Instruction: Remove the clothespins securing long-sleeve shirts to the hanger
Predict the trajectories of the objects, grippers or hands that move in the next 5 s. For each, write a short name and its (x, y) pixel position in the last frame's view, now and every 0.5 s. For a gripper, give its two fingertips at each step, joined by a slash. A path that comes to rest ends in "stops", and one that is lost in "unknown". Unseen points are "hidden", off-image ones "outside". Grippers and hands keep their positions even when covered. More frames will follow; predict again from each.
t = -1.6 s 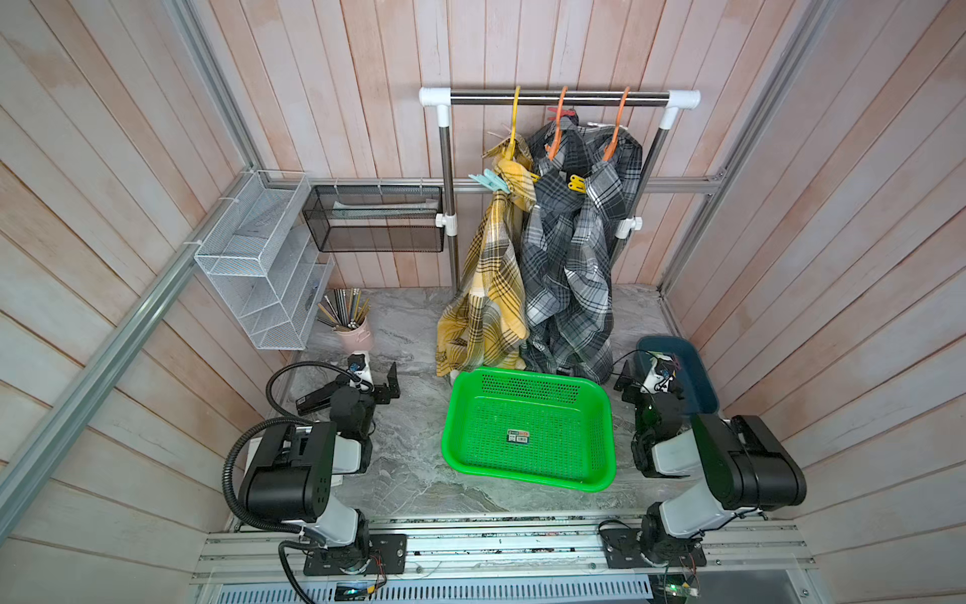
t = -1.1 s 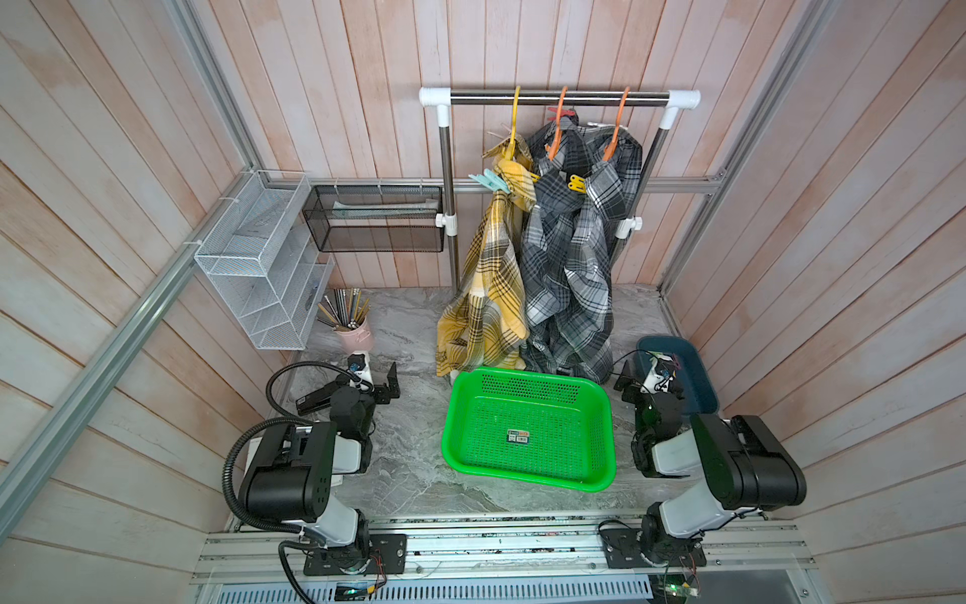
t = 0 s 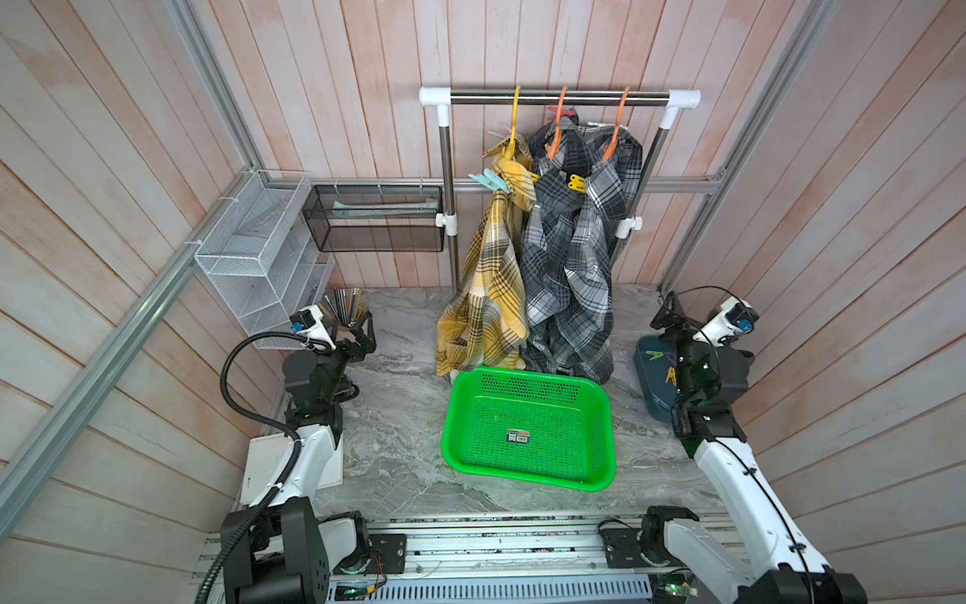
teal clothespin: (491, 181) (492, 181) (493, 181) (494, 181) (500, 181) (508, 180) (514, 181) stops
pink clothespin: (497, 137) (497, 137) (497, 137) (497, 137) (513, 137) (516, 132) (511, 131) (510, 133) (510, 133) (505, 134) (489, 137)
robot's left gripper: (336, 320)/(369, 314) (408, 304)/(434, 307) (461, 309)/(486, 316) (476, 313)/(499, 320) (474, 313)/(498, 319) (436, 303)/(462, 305) (441, 306)/(464, 306) stops
robot's right gripper: (671, 294)/(709, 310) (573, 284)/(610, 286) (512, 258)/(550, 252) (475, 202)/(515, 201) (491, 210)/(516, 210) (490, 209)/(519, 206) (503, 213)/(538, 212) (516, 209)/(547, 208) (512, 210)/(535, 209) (525, 210)/(531, 210) (521, 202)/(527, 201)

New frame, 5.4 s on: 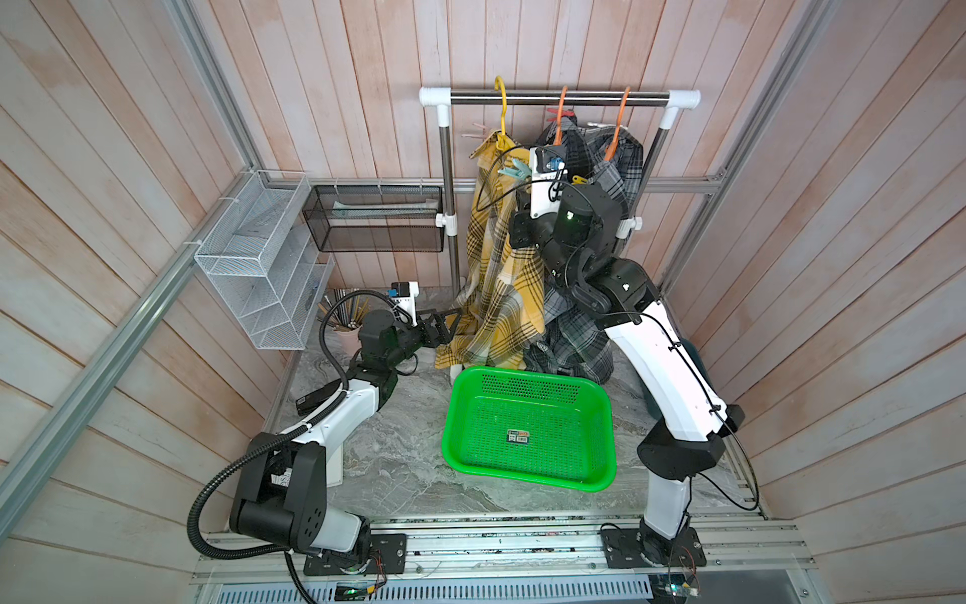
yellow plaid shirt: (500, 260) (503, 248) (506, 254) (510, 273) (511, 299) (507, 311) (490, 305) (484, 274) (494, 248) (509, 256) (522, 316)
yellow plastic hanger: (503, 140) (509, 119) (512, 142) (514, 179) (509, 227) (498, 252) (469, 244) (459, 177) (457, 134) (464, 137) (475, 206)
teal clothespin: (516, 172) (527, 156) (539, 190) (552, 231) (554, 275) (560, 301) (536, 291) (524, 215) (535, 164) (550, 168) (545, 230)
pink clothespin: (478, 136) (477, 118) (475, 127) (474, 160) (463, 214) (445, 242) (413, 238) (406, 180) (390, 149) (393, 162) (417, 226)
robot's left gripper: (437, 311)/(461, 311) (434, 309)/(459, 309) (433, 308)/(459, 309) (429, 305)/(455, 305) (435, 312)/(460, 313) (442, 315)/(465, 318) (459, 287)/(460, 288) (457, 264)/(457, 264) (478, 236)/(478, 236) (508, 240)/(508, 240) (513, 300)/(513, 300)
robot's right gripper: (517, 192)/(523, 190) (526, 177)/(532, 176) (529, 205)/(536, 203) (544, 245)/(550, 243) (545, 295)/(550, 293) (551, 316)/(556, 312) (526, 307)/(530, 303) (511, 233)/(516, 229) (518, 173)/(523, 169) (543, 167)/(548, 163) (534, 247)/(538, 245)

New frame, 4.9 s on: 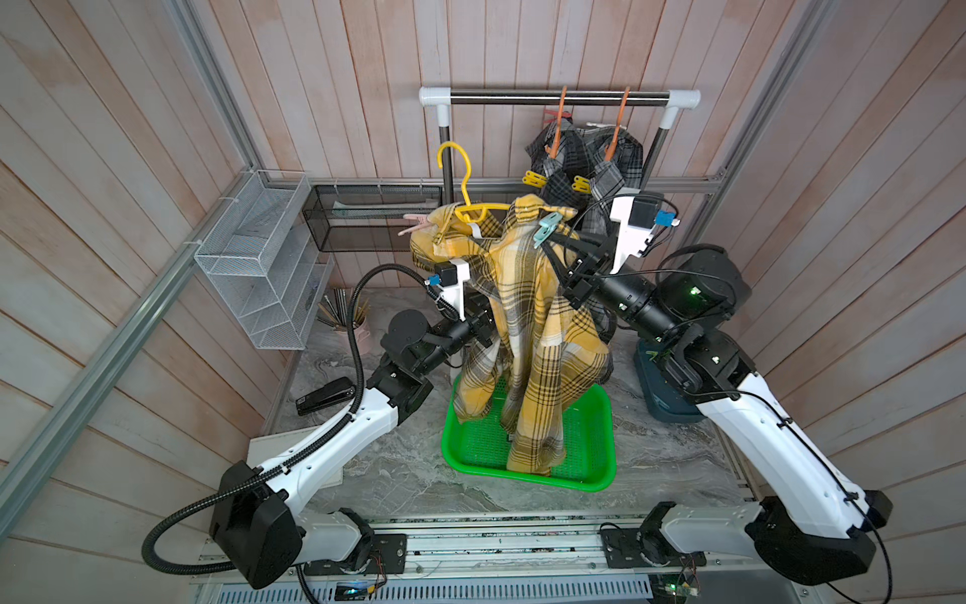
yellow plaid shirt: (522, 314) (522, 326) (524, 249) (524, 285) (525, 321) (523, 352) (516, 376) (515, 383) (514, 389) stops
yellow plastic hanger: (474, 204) (477, 216) (477, 116) (476, 165) (476, 214) (479, 258) (487, 291) (490, 304) (489, 312) (487, 318) (482, 322)
teal clothespin: (546, 230) (539, 233) (575, 145) (558, 186) (542, 227) (534, 273) (542, 322) (543, 337) (542, 344) (539, 348) (535, 353)
pink clothespin: (415, 223) (426, 236) (398, 148) (412, 193) (425, 239) (434, 273) (440, 292) (445, 299) hidden hidden hidden
robot's left gripper: (512, 289)/(513, 290) (517, 302)/(518, 302) (526, 239)/(527, 239) (538, 226)/(538, 227) (539, 276)/(540, 276) (518, 333)/(518, 333) (469, 341)/(485, 344) (437, 334)/(454, 336) (468, 292)/(480, 297) (479, 293)/(491, 299) (488, 291)/(495, 296)
robot's right gripper: (538, 233)/(542, 230) (532, 239)/(536, 236) (554, 154)/(557, 150) (568, 127)/(571, 122) (534, 210)/(537, 206) (529, 289)/(531, 287) (534, 341)/(536, 338) (538, 347)/(540, 344) (537, 355)/(539, 352) (534, 359)/(536, 356) (526, 365)/(529, 362)

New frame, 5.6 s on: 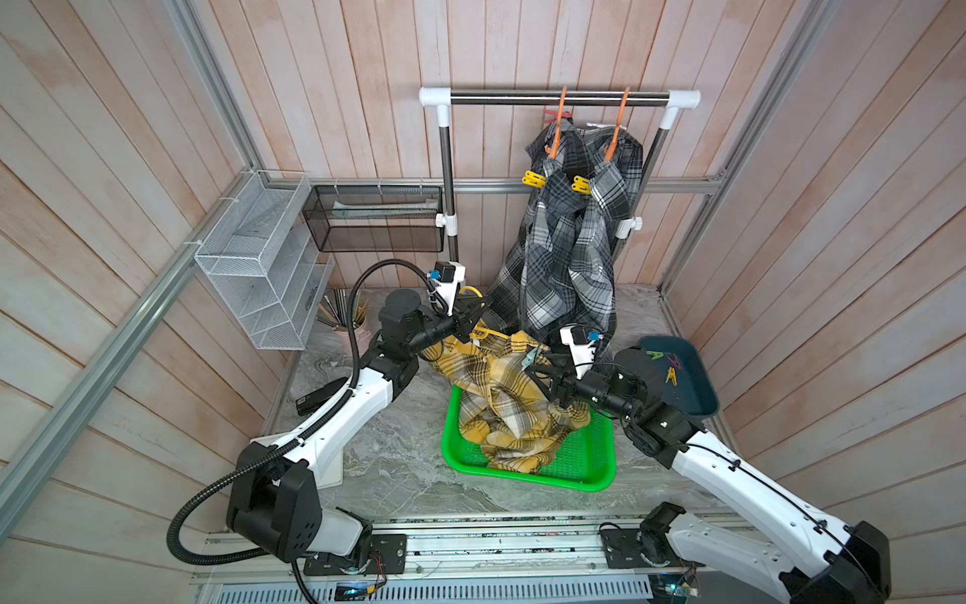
robot's left gripper: (488, 298)/(491, 299) (484, 302)/(487, 303) (483, 304)/(486, 306) (483, 304)/(485, 305) (483, 305)/(486, 306) (483, 304)/(486, 306) (483, 305)/(486, 306) (483, 306)/(486, 308) (482, 314)/(485, 315) stops
robot's right gripper: (526, 368)/(539, 357) (521, 381)/(541, 362) (523, 375)/(545, 356) (522, 377)/(544, 356) (520, 370)/(540, 350) (520, 363)/(533, 350) (517, 359)/(526, 349) (520, 349)/(525, 344) (550, 349)/(556, 346) (626, 382)/(632, 383) (686, 378)/(691, 382)

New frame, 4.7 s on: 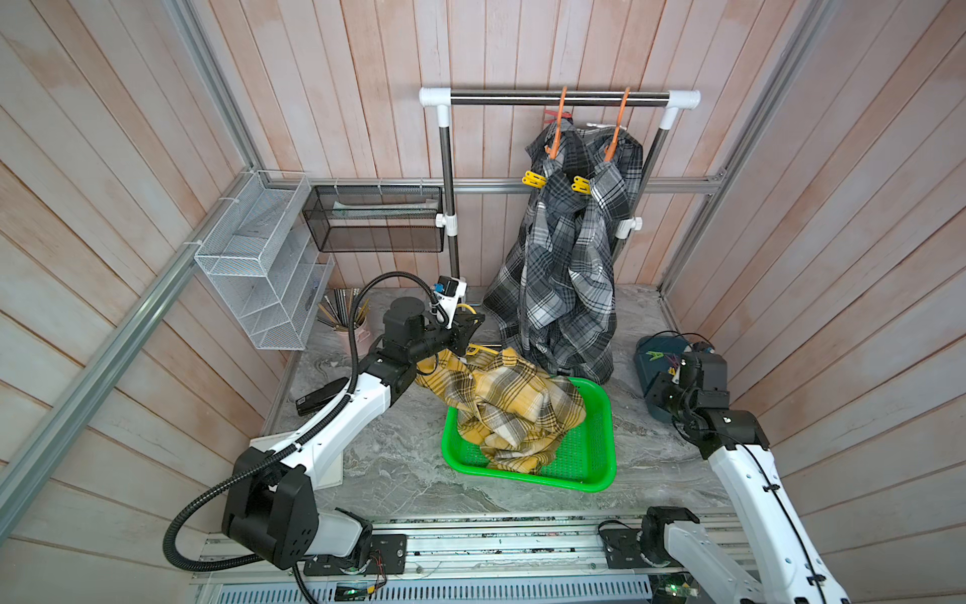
yellow plastic hanger: (468, 344) (467, 344) (465, 344) (463, 344) (463, 344) (474, 339) (486, 334) (497, 328) (500, 332) (495, 340) (491, 345)
pink clothespin: hidden hidden hidden hidden hidden hidden hidden (451, 313) (448, 322) (440, 334) (434, 344)
robot's left gripper: (481, 316)/(483, 317) (479, 315)/(482, 316) (478, 316)/(481, 318) (475, 315)/(478, 317) (475, 316)/(477, 318) (473, 316)/(476, 317) (469, 313)/(474, 316) (406, 285)/(422, 301) (420, 304)/(432, 334) (429, 320)/(431, 348) (429, 322)/(430, 349)
robot's right gripper: (657, 384)/(663, 386) (679, 377)/(686, 383) (681, 338)/(699, 351) (587, 333)/(604, 324) (508, 360)/(524, 350) (499, 364)/(510, 355) (496, 367)/(498, 365) (532, 363)/(535, 361) (540, 366)/(542, 363) (536, 373)/(538, 371) (534, 374)/(535, 371)

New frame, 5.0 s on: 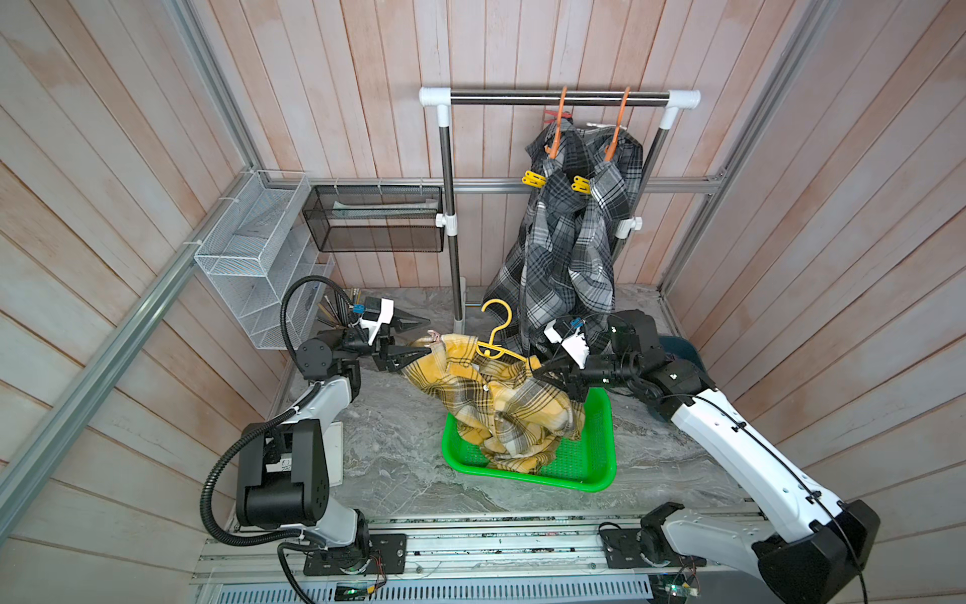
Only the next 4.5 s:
yellow plastic hanger: (491, 346) (486, 343) (485, 343) (483, 343) (483, 344) (498, 372) (499, 385) stops
pink clothespin: (433, 344) (429, 338) (427, 338) (426, 333) (424, 326) (460, 310) (488, 317) stops
robot's left gripper: (429, 322)/(430, 349) (432, 326)/(433, 347) (432, 327)/(432, 345) (433, 333)/(433, 339) (433, 324)/(433, 329) (460, 295)/(462, 300) (489, 304)/(493, 308) stops
robot's right gripper: (534, 373)/(535, 370) (530, 369)/(531, 366) (529, 368)/(530, 365) (527, 368)/(529, 365) (527, 369)/(529, 366) (537, 401)/(539, 399) (540, 382)/(554, 374) (501, 351)/(515, 341) (483, 336)/(497, 325) (477, 328)/(489, 319)

